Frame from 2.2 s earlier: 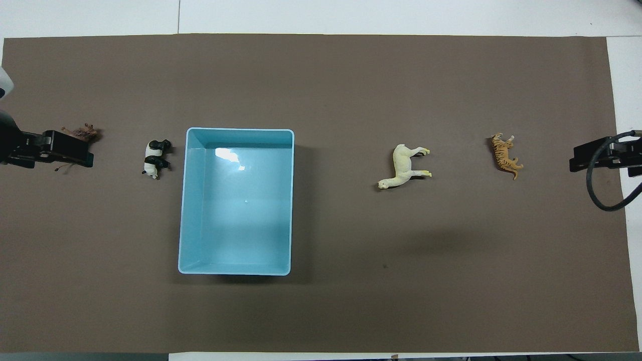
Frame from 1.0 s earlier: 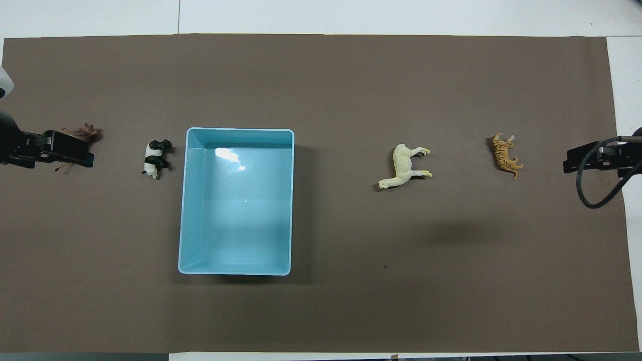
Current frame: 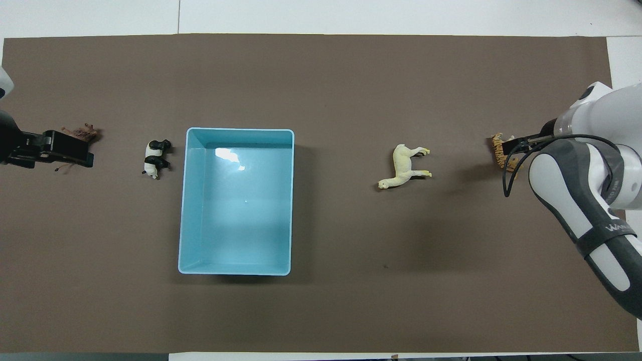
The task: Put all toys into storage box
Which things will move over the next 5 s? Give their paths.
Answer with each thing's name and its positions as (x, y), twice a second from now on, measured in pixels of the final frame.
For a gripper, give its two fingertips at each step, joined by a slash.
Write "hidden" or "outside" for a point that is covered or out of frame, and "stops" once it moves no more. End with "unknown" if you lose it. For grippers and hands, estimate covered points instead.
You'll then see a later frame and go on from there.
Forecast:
black and white toy panda: (155, 158) (155, 158) (155, 158) (155, 158) (155, 158) (155, 158) (155, 158) (147, 154) (122, 136) (162, 153) (220, 206)
orange toy tiger: (505, 155) (505, 155) (505, 155) (505, 155) (505, 154) (509, 149) (524, 139) (552, 124) (556, 123) (551, 124) (488, 133)
robot's left gripper: (86, 160)/(30, 161) (86, 160)/(31, 161) (95, 151)/(43, 153) (122, 133)/(79, 134) (153, 151)/(116, 152) (166, 156)/(130, 157) (168, 159)/(133, 160) (161, 158)/(141, 159) (134, 138)/(109, 139) (226, 181)/(202, 184) (186, 164)/(140, 168)
robot's right gripper: (542, 144)/(505, 150) (525, 141)/(490, 148) (522, 142)/(489, 149) (521, 146)/(490, 151) (508, 151)/(492, 152) (508, 148)/(496, 149) (533, 128)/(519, 129) (552, 122)/(536, 123) (552, 123)/(537, 124) (538, 125)/(522, 125) (458, 138)/(441, 135)

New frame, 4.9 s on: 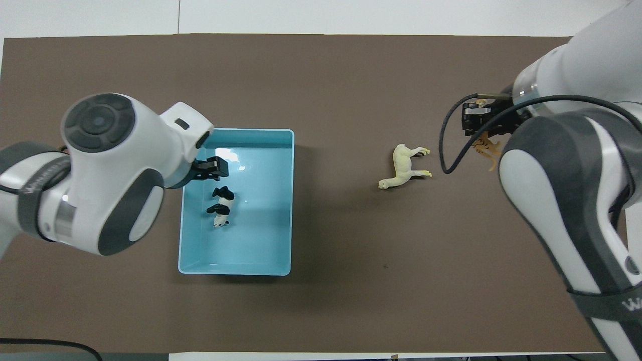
orange toy tiger: (488, 133) hidden hidden hidden hidden (256, 218) stops
brown toy lion: hidden (78, 145) (78, 145) (78, 145) (78, 145) (75, 141) (102, 142) (176, 166) (235, 191) (250, 190) (250, 190)
cream toy horse: (404, 167) (404, 167) (404, 167) (404, 167) (404, 167) (404, 167) (404, 167) (404, 167) (400, 163) (365, 155) (327, 152)
robot's left gripper: (204, 170)/(160, 176) (71, 140)/(27, 131) (71, 139)/(32, 126) (85, 146)/(49, 133) (89, 146)/(54, 134) (82, 141)/(63, 135) (95, 126)/(79, 124) (206, 176)/(189, 177) (232, 175)/(194, 185) (138, 159)/(85, 172) (49, 156)/outside
robot's right gripper: (474, 134)/(457, 132) (324, 189)/(308, 186) (247, 205)/(232, 203) (244, 216)/(220, 213) (303, 185)/(262, 173) (409, 142)/(369, 131) (430, 155)/(395, 145) (419, 162)/(386, 154) (409, 166)/(393, 162) (371, 152)/(353, 147) (267, 179)/(248, 175)

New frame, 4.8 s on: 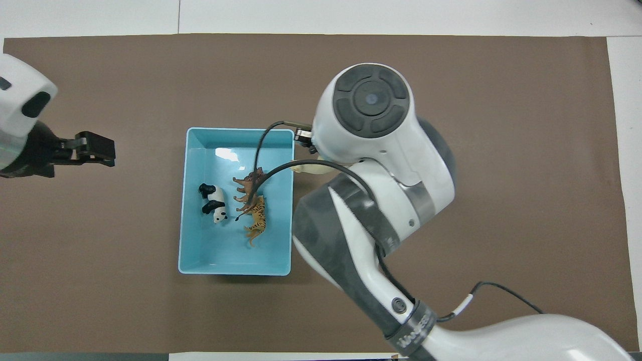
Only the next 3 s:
cream toy horse: (327, 152) hidden hidden hidden (246, 201) stops
robot's left gripper: (75, 158)/(16, 167) (47, 168)/outside (55, 169)/outside (64, 171)/(8, 173) (83, 160)/(30, 160) (83, 167)/(27, 166) (81, 170)/(26, 169)
robot's right gripper: (299, 160)/(280, 154) (252, 193)/(235, 190) (255, 199)/(229, 192) (326, 147)/(283, 127) (509, 82)/(456, 79) (626, 119)/(571, 118) (632, 178)/(575, 176)

